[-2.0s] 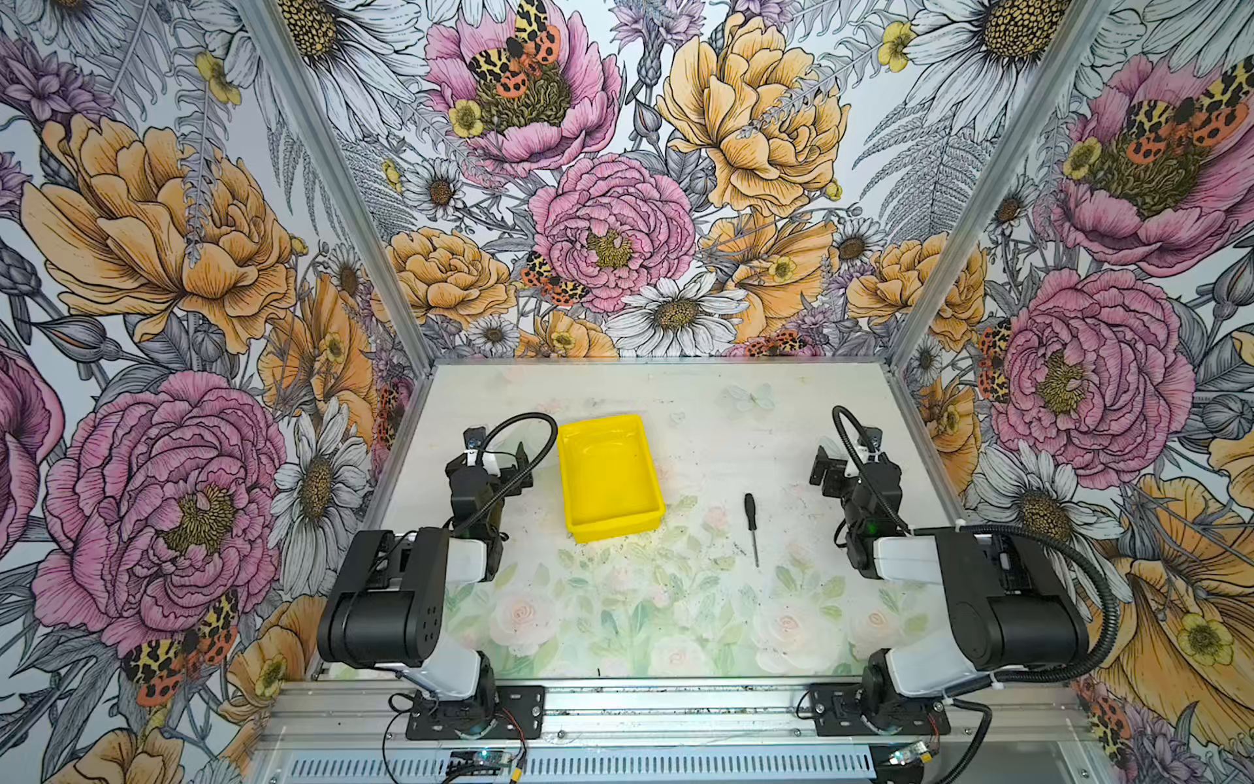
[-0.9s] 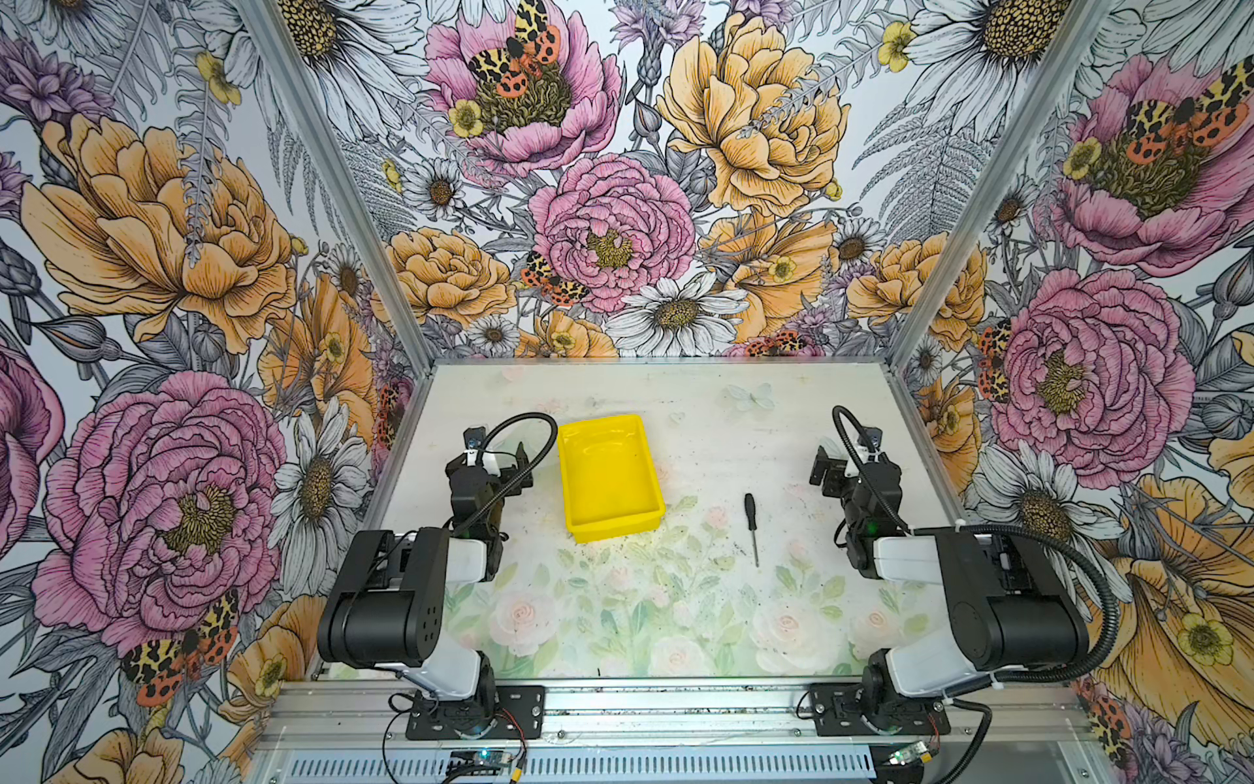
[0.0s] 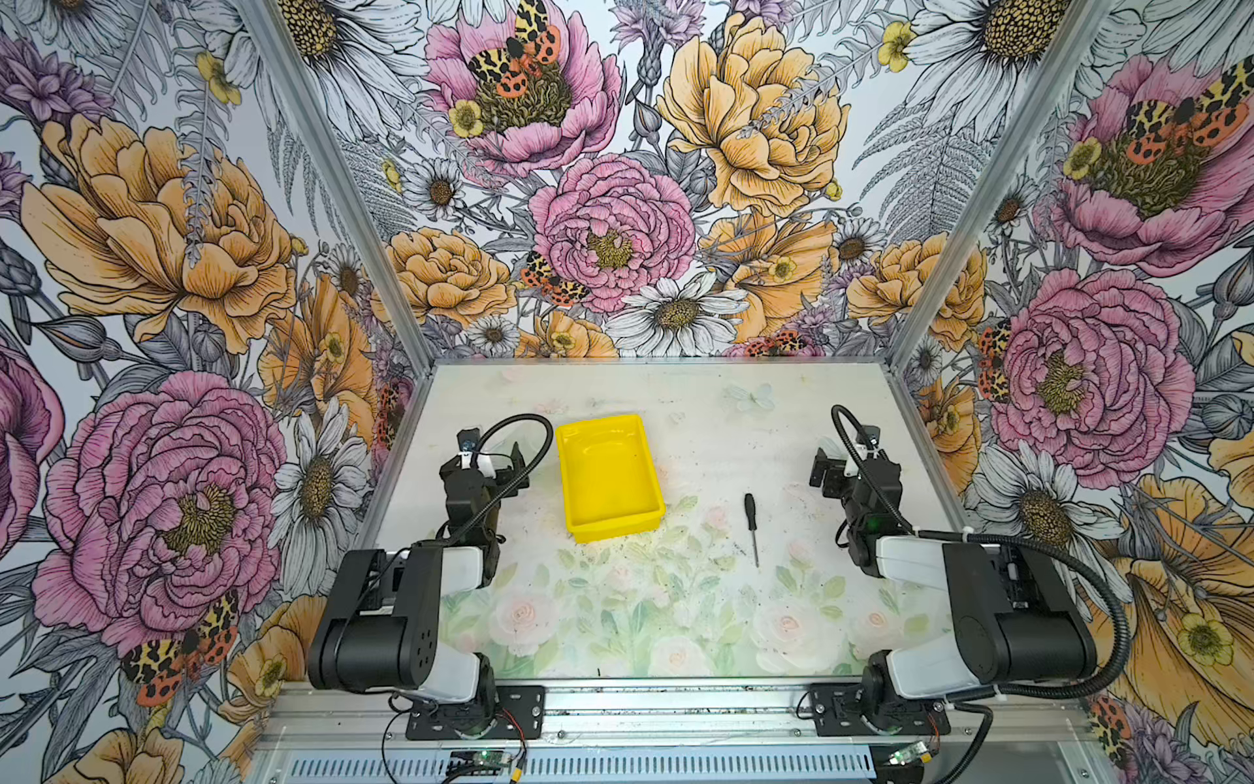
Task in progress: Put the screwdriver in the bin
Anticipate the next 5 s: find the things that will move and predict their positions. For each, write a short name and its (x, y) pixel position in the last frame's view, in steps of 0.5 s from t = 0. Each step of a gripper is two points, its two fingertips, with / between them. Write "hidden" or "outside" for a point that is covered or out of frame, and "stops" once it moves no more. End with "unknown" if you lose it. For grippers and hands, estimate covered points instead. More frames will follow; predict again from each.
black-handled screwdriver: (752, 525) (752, 525) (752, 525) (752, 525) (752, 525) (752, 525) (747, 523) (733, 509) (698, 479) (639, 446) (600, 448)
left gripper: (462, 447)/(517, 443) (468, 441)/(523, 437) (533, 439)/(582, 445) (630, 463)/(664, 486) (688, 482)/(719, 511) (690, 480)/(721, 510) (682, 481)/(714, 510) (644, 488)/(680, 514) (594, 489)/(637, 508) (563, 486)/(611, 502) (533, 484)/(584, 493)
right gripper: (819, 449)/(870, 449) (817, 443)/(866, 447) (780, 466)/(823, 468) (743, 495)/(781, 495) (740, 506)/(770, 506) (743, 510)/(759, 508) (740, 507)/(754, 505) (725, 493)/(740, 493) (690, 463)/(705, 463) (631, 431)/(647, 431) (592, 432)/(607, 432)

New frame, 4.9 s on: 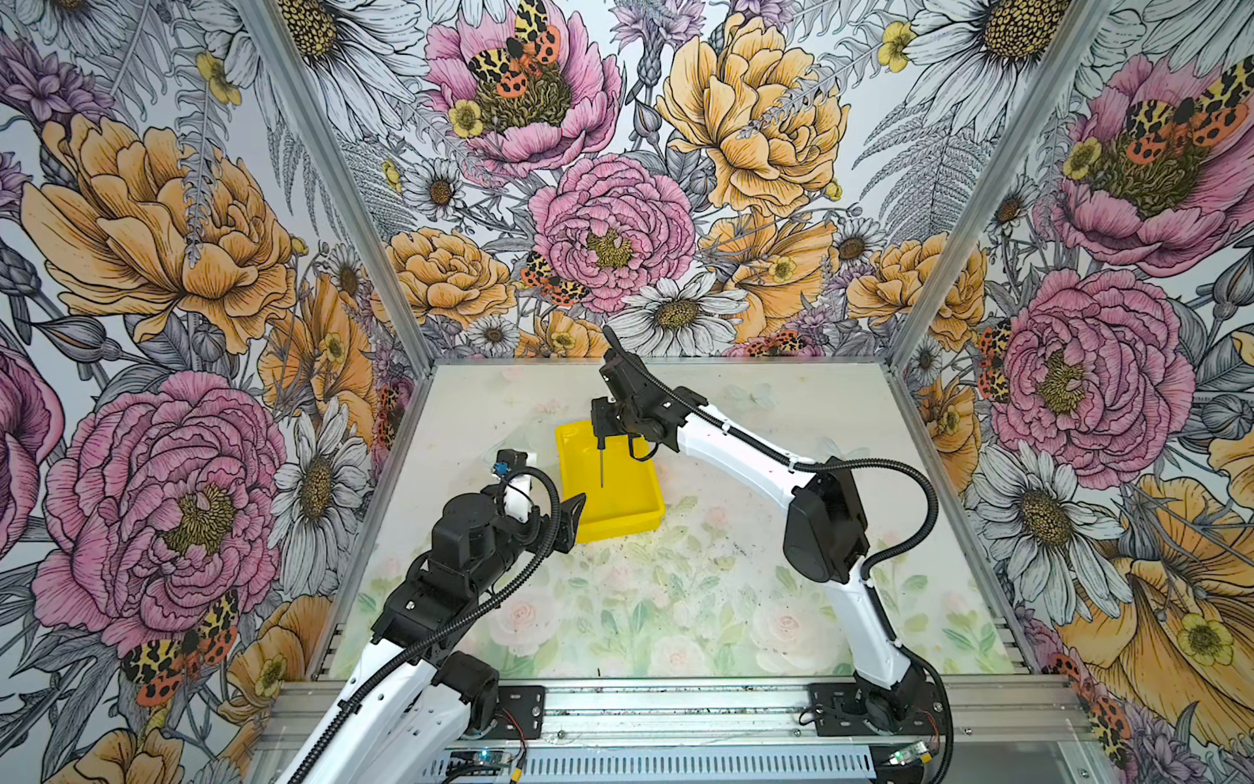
black-handled screwdriver: (602, 445) (592, 463) (592, 476) (592, 483) stops
left gripper: (535, 484)/(586, 494) (523, 482)/(574, 490) (518, 485)/(570, 491) (515, 486)/(568, 492) (515, 486)/(568, 492) (518, 489)/(571, 495) (522, 498)/(574, 506) (523, 506)/(574, 514) (497, 500)/(550, 502) (465, 489)/(519, 485) (451, 483)/(506, 477)
right gripper: (594, 429)/(609, 429) (584, 445)/(598, 445) (584, 461)/(598, 460) (584, 469)/(598, 468) (584, 470)/(598, 468) (588, 472)/(606, 470) (615, 470)/(638, 468) (647, 472)/(674, 470) (727, 494)/(760, 491) (806, 485)/(846, 485) (829, 482)/(874, 484)

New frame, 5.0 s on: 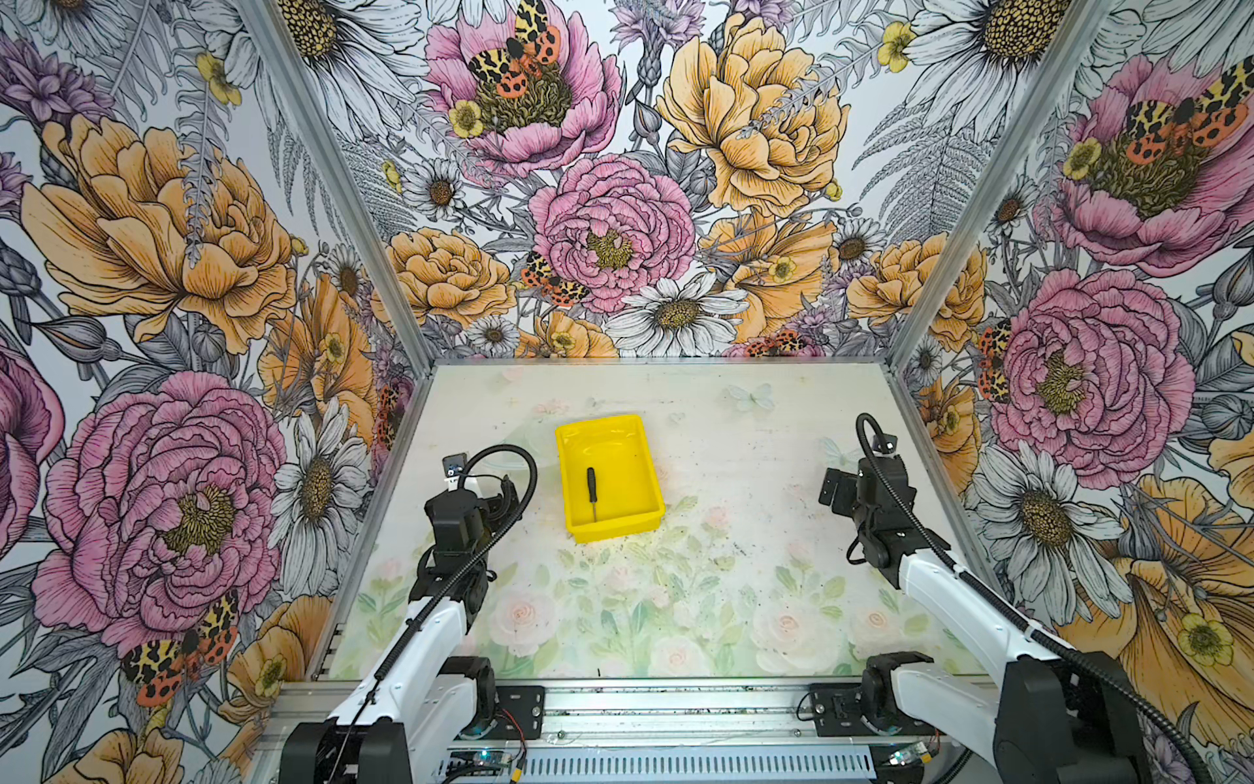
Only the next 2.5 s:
left gripper: (451, 482)/(505, 476) (450, 477)/(504, 470) (453, 457)/(507, 449) (463, 452)/(518, 448) stops
right gripper: (831, 482)/(876, 484) (821, 474)/(871, 474) (815, 449)/(866, 449) stops

